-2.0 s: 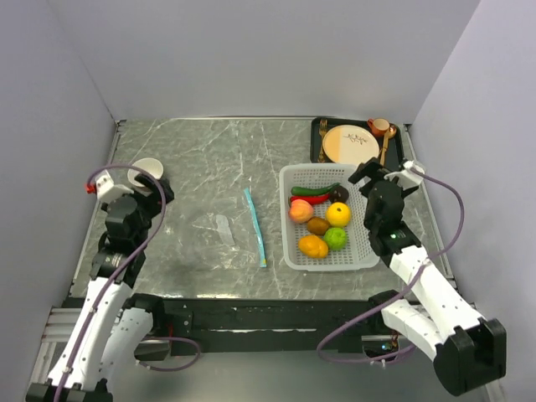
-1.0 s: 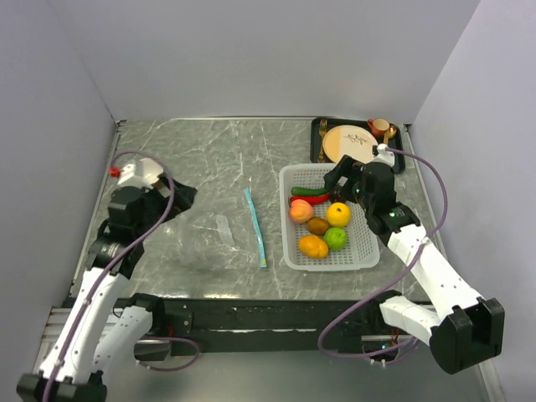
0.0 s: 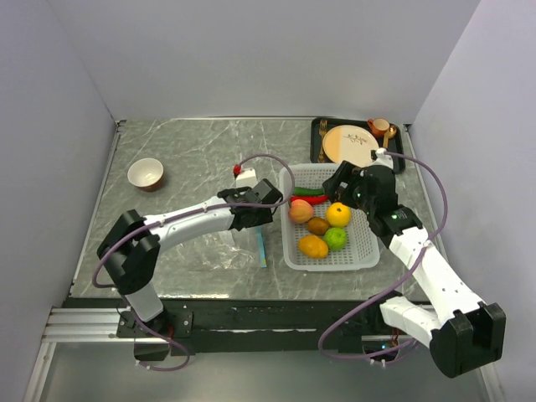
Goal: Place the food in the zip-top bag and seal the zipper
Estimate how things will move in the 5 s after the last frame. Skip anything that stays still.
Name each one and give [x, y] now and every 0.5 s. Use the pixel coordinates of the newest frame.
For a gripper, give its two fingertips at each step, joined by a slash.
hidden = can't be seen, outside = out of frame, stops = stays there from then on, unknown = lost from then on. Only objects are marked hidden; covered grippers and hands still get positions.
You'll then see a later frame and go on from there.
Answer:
clear zip-top bag with blue zipper: [221, 232] [221, 232] [224, 229] [233, 222] [233, 222] [234, 223] [237, 224] [237, 225] [238, 225] [239, 224] [232, 222]
robot's left gripper: [244, 220]/[263, 216] [252, 223]/[261, 221] [257, 222]/[257, 222] [248, 207]/[248, 207] [246, 212]/[246, 212] [248, 213]/[248, 213] [250, 215]/[250, 215] [250, 215]/[250, 215] [251, 216]/[251, 216] [241, 217]/[241, 217] [206, 214]/[206, 214]
robot's right gripper: [325, 183]/[349, 193] [329, 183]/[353, 193] [327, 184]/[351, 193] [300, 184]/[317, 190] [266, 200]/[277, 201] [255, 208]/[264, 208] [253, 207]/[263, 208] [252, 204]/[262, 205] [252, 209]/[259, 210] [257, 212]/[257, 212] [256, 214]/[256, 214]

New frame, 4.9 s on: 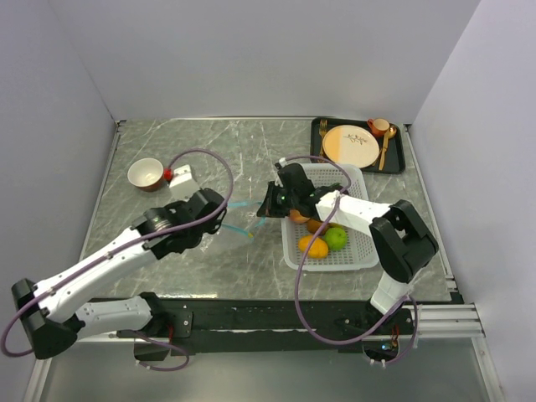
clear zip-top bag with blue zipper: [233, 222] [227, 224] [225, 226] [224, 227] stops
peach: [301, 211] [301, 211] [301, 211] [300, 211] [299, 211] [298, 214] [297, 210] [287, 195] [255, 208] [244, 217] [233, 227]
robot's left gripper: [209, 214]/[209, 214] [212, 216]/[212, 216] [220, 219]/[220, 219] [222, 218]/[222, 218] stops
robot's right gripper: [258, 214]/[258, 214] [251, 208]/[261, 209] [301, 182]/[322, 191] [314, 193]/[334, 204] [300, 201]/[319, 209] [289, 208]/[307, 215] [292, 205]/[306, 210] [280, 193]/[294, 196] [247, 205]/[260, 205] [239, 211]/[253, 211] [235, 210]/[256, 209]

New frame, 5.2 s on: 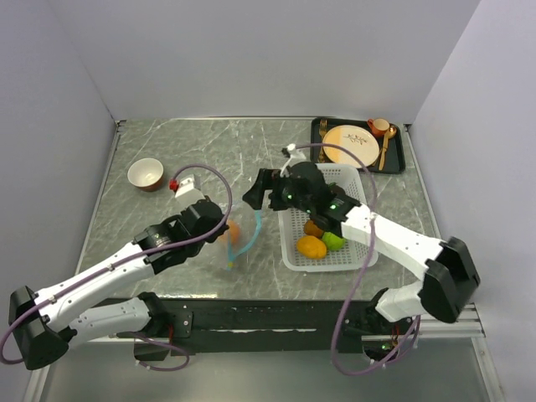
clear zip-top bag with blue zipper: [226, 231] [222, 232] [220, 231] [219, 227] [219, 219] [220, 221] [222, 223] [228, 222] [235, 221] stops
peach: [228, 232] [224, 230] [221, 229] [222, 224] [225, 215] [220, 223] [214, 232] [213, 238] stops
robot's left gripper: [224, 217]/[224, 217] [213, 214]/[213, 214] [213, 215]/[213, 215] [210, 214]/[210, 214] [197, 212]/[197, 212] [175, 211]/[175, 211] [192, 213]/[192, 213] [210, 211]/[210, 211] [228, 209]/[228, 209] [230, 213]/[230, 213] [231, 214]/[231, 214]
robot's right gripper: [245, 197]/[268, 196] [294, 191]/[318, 198] [253, 206]/[271, 206] [243, 217]/[254, 217] [239, 209]/[239, 209] [225, 213]/[225, 213] [230, 203]/[233, 202] [258, 200]/[279, 201] [315, 190]/[340, 200] [326, 201]/[351, 212] [324, 206]/[347, 216]

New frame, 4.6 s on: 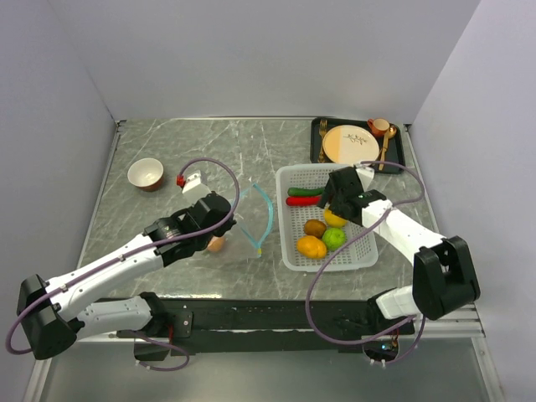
clear zip-top bag with blue zipper: [235, 224] [235, 224] [234, 224] [234, 224] [234, 224] [234, 224] [233, 229] [230, 231] stops
peach: [214, 240] [214, 240] [213, 240] [213, 240] [213, 240] [213, 240] [211, 242] [205, 244] [202, 245] stops
yellow apple: [336, 215] [333, 215] [330, 214] [327, 205] [304, 201] [269, 206] [242, 222] [226, 230] [223, 231] stops
robot's right gripper: [326, 204]/[351, 215] [324, 206]/[346, 216] [324, 205]/[343, 214] [325, 198]/[344, 206] [309, 190]/[326, 197] [266, 200]/[281, 201] [247, 209]/[266, 208] [266, 190]/[290, 191] [305, 197]/[331, 203] [319, 208]/[346, 210] [318, 225]/[342, 226]

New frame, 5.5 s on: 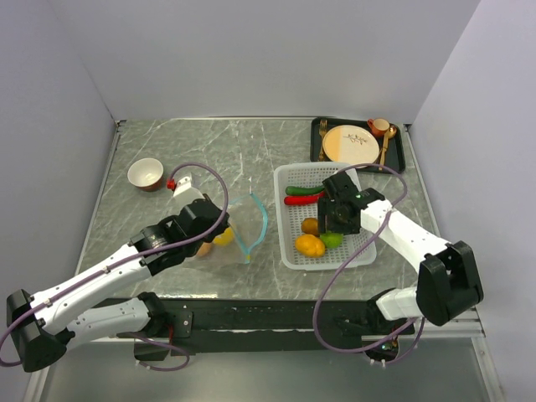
round green fruit: [331, 236] [330, 234] [330, 231] [332, 217] [331, 215] [331, 213] [317, 210] [288, 208] [263, 217] [250, 226] [245, 230]
robot's right gripper: [323, 232]/[344, 233] [323, 231]/[341, 232] [324, 226]/[341, 227] [326, 211]/[341, 214] [318, 209]/[343, 215] [322, 213]/[341, 218] [318, 201]/[337, 206] [284, 205]/[299, 205] [253, 226]/[266, 222] [240, 225]/[255, 220] [248, 209]/[272, 205]

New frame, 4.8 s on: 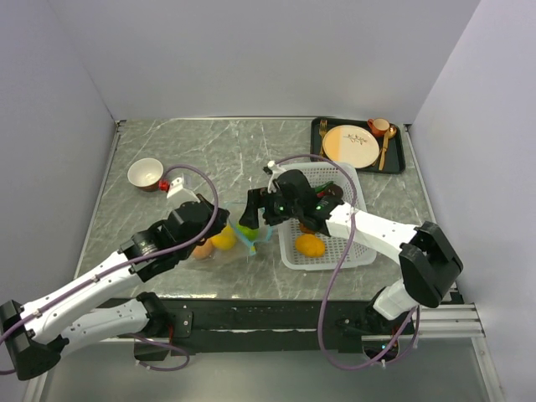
clear zip-top bag with blue zipper: [229, 235] [224, 236] [218, 236] [215, 236] [214, 233] [209, 221] [207, 222] [217, 222] [230, 209] [235, 209] [198, 205]
peach: [202, 247] [196, 249] [190, 252] [188, 252] [188, 252] [199, 244] [194, 242] [201, 244] [215, 237] [220, 235] [181, 237]
yellow apple: [223, 237] [217, 238] [210, 239] [208, 240] [207, 239] [214, 225] [202, 222] [207, 222] [219, 215] [223, 210] [189, 211]
round green fruit: [246, 229] [241, 231] [235, 234] [231, 235] [229, 233] [216, 244] [201, 249] [211, 245] [225, 235] [233, 231] [191, 236]
robot's left gripper: [227, 212]/[227, 211] [217, 210]/[217, 210] [205, 212]/[206, 212] [203, 214]/[203, 213] [204, 214]/[205, 214] [190, 212]/[190, 212] [186, 211]/[186, 211] [211, 207]/[211, 207] [221, 181]/[222, 181] [217, 188]/[218, 188] [171, 186]/[173, 185]
robot's right gripper: [240, 221]/[262, 216] [255, 200]/[279, 196] [255, 217]/[273, 212] [251, 225]/[262, 222] [249, 222]/[249, 222] [234, 186]/[234, 186] [231, 196]/[232, 196] [251, 196]/[260, 196] [294, 154]/[318, 162] [301, 180]/[324, 188] [296, 180]/[318, 187]

